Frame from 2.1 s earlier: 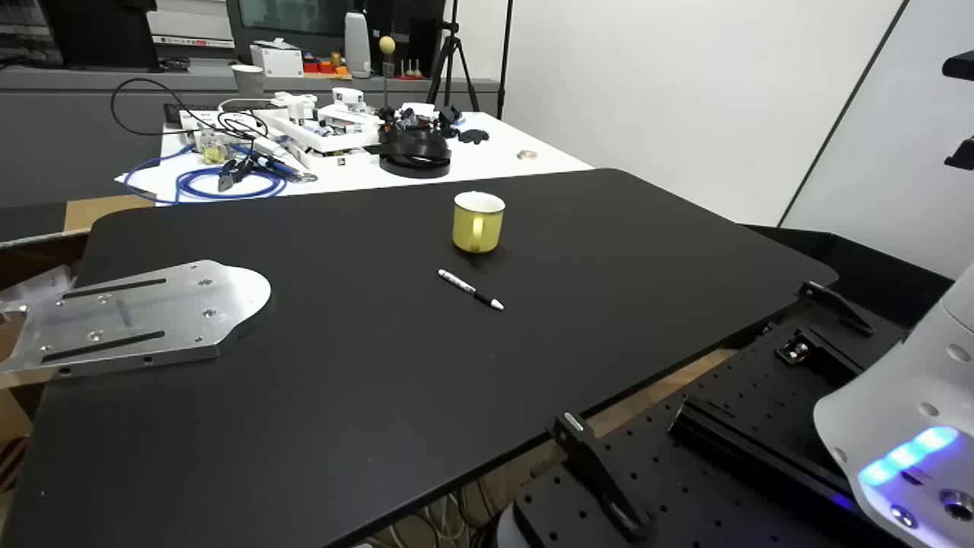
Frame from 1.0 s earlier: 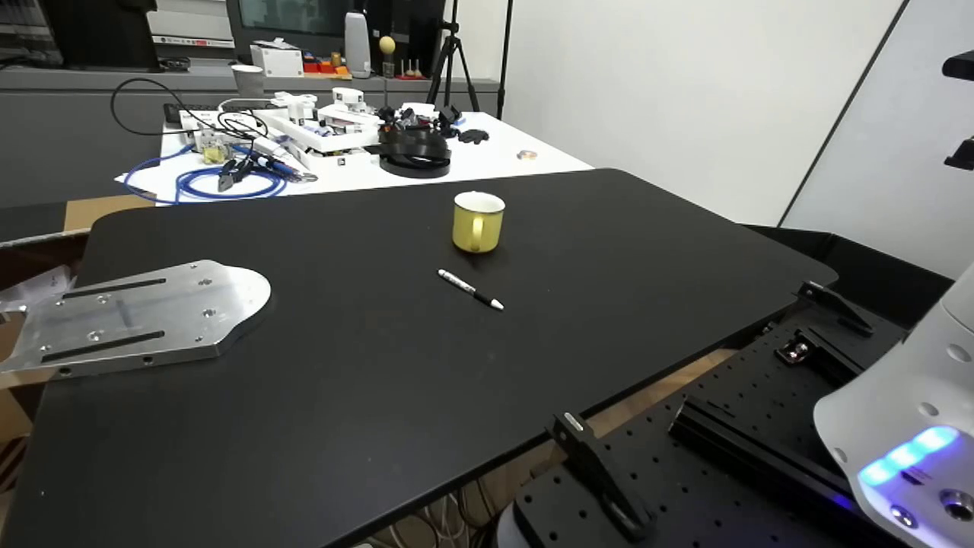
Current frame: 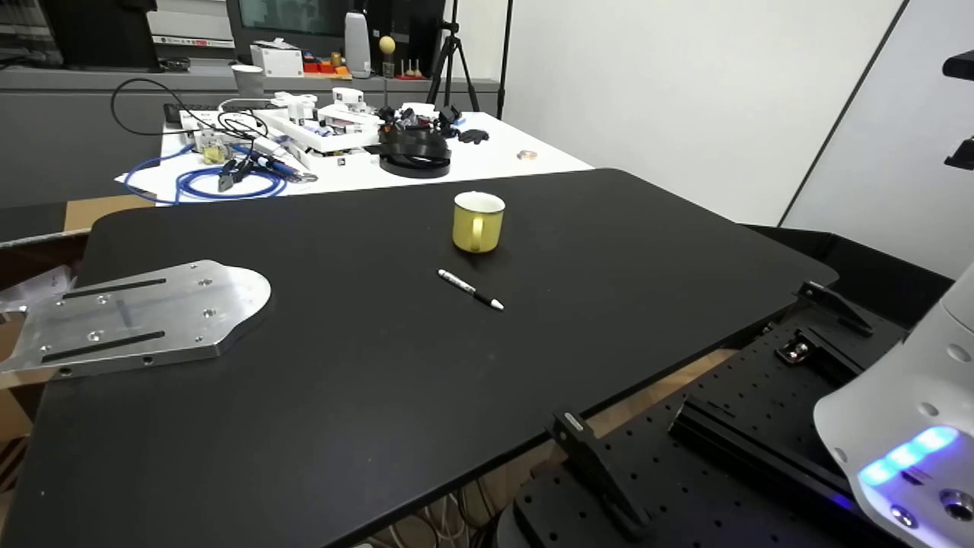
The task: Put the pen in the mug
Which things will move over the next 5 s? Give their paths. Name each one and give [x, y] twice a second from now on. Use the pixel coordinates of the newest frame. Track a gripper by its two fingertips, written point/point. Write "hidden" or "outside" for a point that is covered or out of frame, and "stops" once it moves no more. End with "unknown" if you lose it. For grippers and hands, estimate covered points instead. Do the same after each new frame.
gripper: outside outside [435, 66]/[371, 56] [434, 108]/[375, 108] [451, 151]/[397, 156] [476, 181]/[425, 189] [498, 201]/[450, 211] [501, 204]/[453, 214] [501, 208]/[453, 218] [496, 241]/[452, 255] [491, 259]/[448, 274]

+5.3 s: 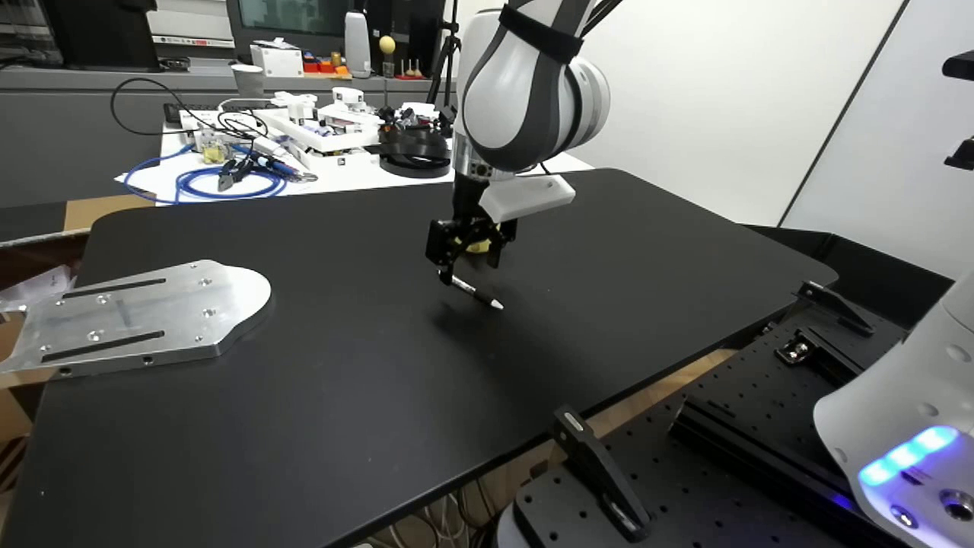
black and white pen: [470, 289] [470, 289] [470, 289] [478, 285] [484, 273] [492, 247] [504, 211] [500, 183] [491, 174] [489, 180] [489, 202]
gripper: [489, 264]/[447, 279] [488, 272]/[447, 289] [480, 283]/[457, 292] [479, 282]/[471, 285] [488, 274]/[480, 277] [496, 251]/[487, 253] [508, 218]/[498, 219] [505, 185]/[494, 184] [490, 182]/[479, 179] [488, 189]/[478, 186] [492, 207]/[483, 203]

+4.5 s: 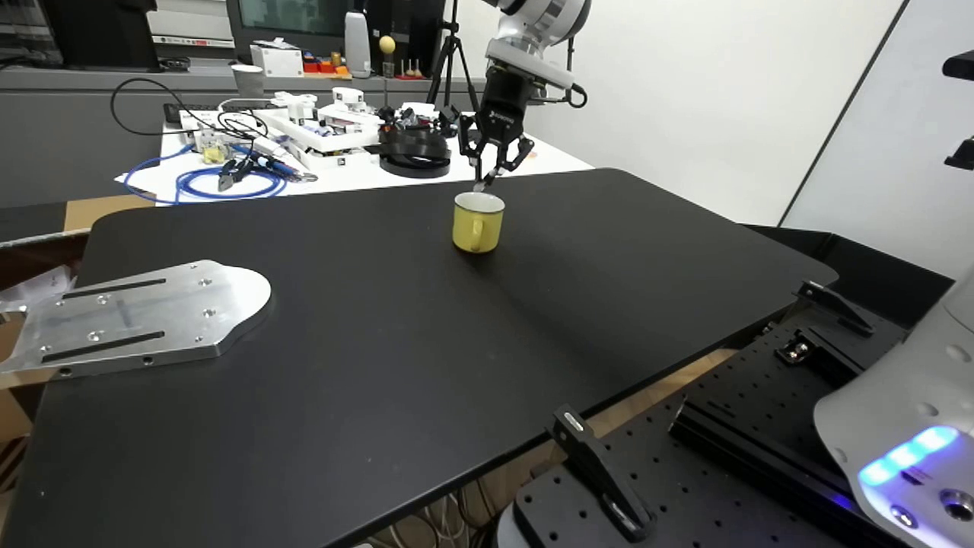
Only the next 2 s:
black and white pen: [489, 178] [490, 201] [484, 218] stops
gripper: [488, 188]/[478, 185] [492, 205]/[483, 202] [490, 205]/[473, 198] [496, 178]/[458, 161] [502, 171]/[458, 151]

